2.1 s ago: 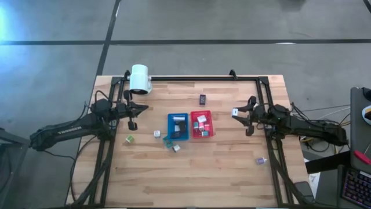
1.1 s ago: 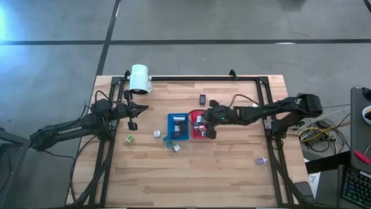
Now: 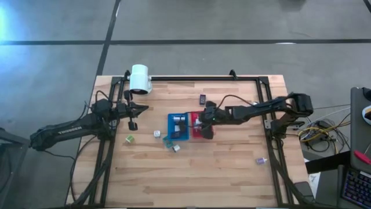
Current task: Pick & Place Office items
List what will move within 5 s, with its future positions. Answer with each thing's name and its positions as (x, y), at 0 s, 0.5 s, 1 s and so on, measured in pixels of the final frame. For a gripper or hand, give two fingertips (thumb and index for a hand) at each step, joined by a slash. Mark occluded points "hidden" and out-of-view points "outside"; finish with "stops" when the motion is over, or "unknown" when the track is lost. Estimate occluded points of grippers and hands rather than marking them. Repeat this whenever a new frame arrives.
robot's right gripper: (197, 124)/(198, 117) (208, 120)/(209, 112) (232, 116)/(232, 115) (239, 114)/(239, 114) (238, 117)/(238, 117) (238, 116)/(238, 116) (236, 117)/(236, 117) (236, 117)/(236, 117) (236, 117)/(236, 117) (234, 108)/(234, 108) (224, 91)/(224, 91)

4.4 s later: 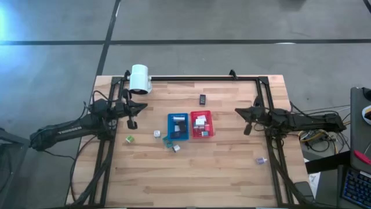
dark purple box: (202, 100) (202, 100) (202, 100) (202, 100) (202, 100) (202, 100) (202, 100) (202, 100) (201, 92) (205, 96) (212, 108)
human hand: outside outside outside (234, 193)/(248, 188) (212, 192)/(224, 179) (210, 195)/(222, 182) (209, 198)/(219, 185) (212, 200)/(225, 188) (229, 203)/(237, 197) outside outside
robot's left gripper: (147, 104)/(147, 105) (148, 104)/(148, 105) (150, 106)/(150, 106) (151, 108)/(151, 108) (152, 110)/(152, 110) (152, 111)/(152, 111) (152, 111)/(152, 111) (152, 111)/(152, 111) (152, 111)/(152, 111) (151, 109)/(152, 109) (151, 107)/(151, 108)
robot's right gripper: (235, 110)/(235, 110) (227, 97)/(227, 97) (213, 78)/(213, 78) (210, 91)/(209, 88) (204, 93)/(198, 88) (203, 100)/(197, 96) (206, 102)/(199, 99) (204, 103)/(200, 100) (204, 94)/(202, 91) (204, 98)/(202, 94) (213, 112)/(211, 107)

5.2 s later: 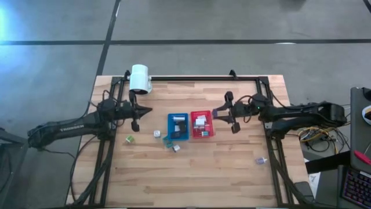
dark purple box: (215, 113) (209, 114) (198, 116) (194, 115) (192, 113) (192, 113) (192, 114) (192, 114) (190, 115) (177, 114) (155, 112)
robot's left gripper: (152, 109)/(152, 109) (158, 123)/(158, 124) (169, 122)/(169, 127) (183, 111)/(183, 121) (193, 110)/(192, 120) (196, 107)/(195, 116) (196, 107)/(195, 116) (196, 110)/(196, 117) (196, 113)/(195, 120) (182, 105)/(185, 115) (156, 102)/(160, 115)
robot's right gripper: (214, 115)/(213, 111) (209, 117)/(208, 113) (198, 119)/(197, 115) (193, 116)/(191, 112) (194, 116)/(192, 111) (194, 117)/(192, 113) (194, 117)/(192, 113) (194, 118)/(191, 114) (194, 117)/(191, 109) (202, 108)/(200, 100) (221, 107)/(221, 102)

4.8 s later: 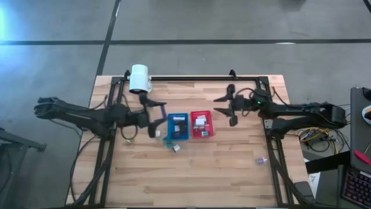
dark purple box: (163, 112) (144, 112) (139, 115) (142, 115) (142, 112) (155, 115) (177, 121) (183, 124) stops
robot's left gripper: (167, 104)/(170, 117) (149, 105)/(151, 119) (144, 108)/(144, 121) (146, 109)/(147, 121) (146, 109)/(147, 121) (153, 102)/(155, 114) (179, 117)/(179, 128) (184, 122)/(183, 132) (184, 120)/(183, 132) (178, 123)/(171, 136) (161, 105)/(162, 117)
robot's right gripper: (213, 108)/(212, 102) (227, 108)/(227, 106) stops

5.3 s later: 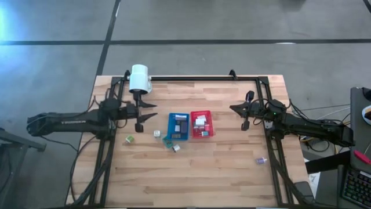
teal and white charger: (157, 134) (157, 134) (157, 134) (157, 134) (157, 134) (157, 134) (157, 134) (157, 134) (159, 131) (162, 120) (167, 111)
robot's left gripper: (157, 107)/(158, 114) (153, 107)/(153, 107) (154, 109)/(154, 109) (154, 116)/(154, 117) (155, 118)/(155, 122) (156, 128)/(155, 138) (157, 130)/(156, 139) (159, 133)/(158, 140) (161, 132)/(160, 137) (164, 119)/(163, 125) (166, 109)/(166, 115)
robot's right gripper: (230, 106)/(230, 106) (230, 106)/(230, 106) (229, 107)/(230, 107) (230, 107)/(230, 107) (229, 107)/(229, 107) (229, 107)/(229, 107) (229, 107)/(229, 107) (229, 107)/(229, 107) (229, 107)/(229, 107) (229, 113)/(229, 112) (222, 120)/(223, 111)

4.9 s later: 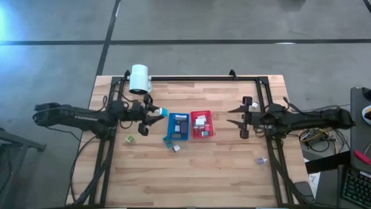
teal and white charger: (163, 112) (179, 108) (186, 108) (193, 108) (198, 109) (199, 109) (207, 111) (225, 113) (230, 116) stops
robot's left gripper: (165, 111)/(164, 117) (180, 107)/(179, 112) (194, 106)/(193, 112) (198, 107)/(197, 112) (200, 109)/(199, 113) (200, 110)/(199, 115) (196, 115)/(191, 127) (163, 110)/(162, 115) (149, 113)/(149, 113) (152, 111)/(152, 112) (152, 109)/(152, 110)
robot's right gripper: (227, 120)/(227, 113) (205, 117)/(208, 107) (196, 114)/(200, 104) (197, 114)/(201, 104) (197, 113)/(201, 105) (198, 114)/(200, 108) (206, 114)/(208, 108) (226, 118)/(227, 111) (234, 119)/(234, 113) stops

